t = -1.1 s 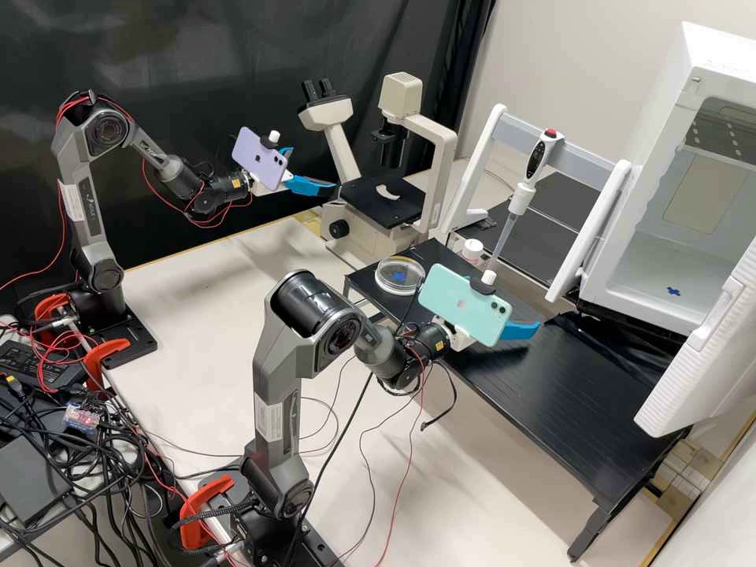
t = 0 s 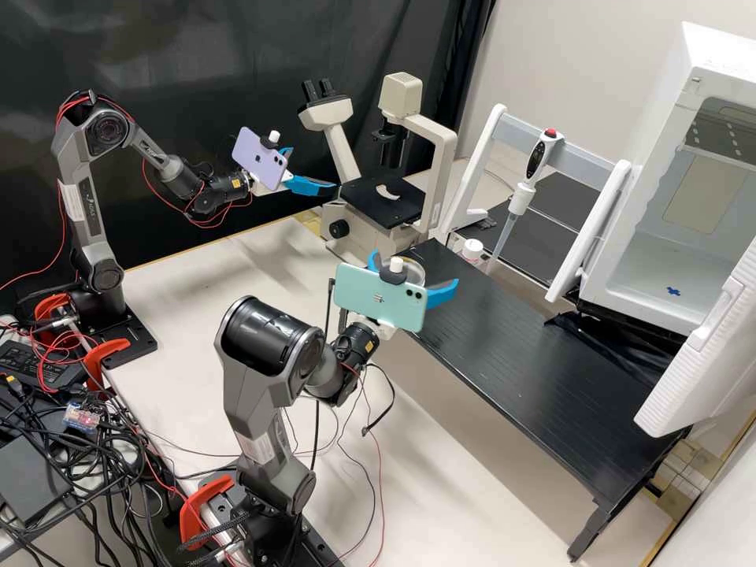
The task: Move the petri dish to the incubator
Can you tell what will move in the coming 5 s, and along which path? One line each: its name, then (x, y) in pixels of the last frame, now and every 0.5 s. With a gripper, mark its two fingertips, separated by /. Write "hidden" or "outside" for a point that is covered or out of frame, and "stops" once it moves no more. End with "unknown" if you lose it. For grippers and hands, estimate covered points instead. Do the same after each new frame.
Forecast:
clear petri dish: (400, 275) (400, 275) (400, 275) (400, 275) (397, 272) (411, 277) (438, 288) (512, 304) (600, 308) (661, 305) (665, 302)
robot's right gripper: (457, 283)/(391, 256) (421, 275)/(356, 259) (430, 279)/(387, 264) (425, 282)/(382, 267) (422, 281)/(379, 266) (422, 281)/(379, 266) (440, 284)/(398, 268) (534, 318)/(493, 288) (624, 326)/(581, 290) (689, 322)/(648, 285) (710, 311)/(667, 278)

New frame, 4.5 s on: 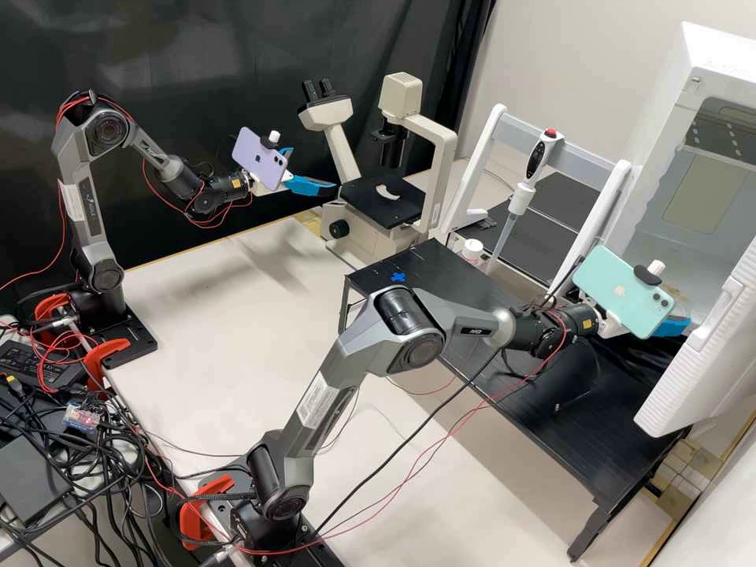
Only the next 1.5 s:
robot's right gripper: (689, 322)/(648, 285) (710, 311)/(667, 278) (722, 325)/(661, 278) (708, 325)/(648, 278)

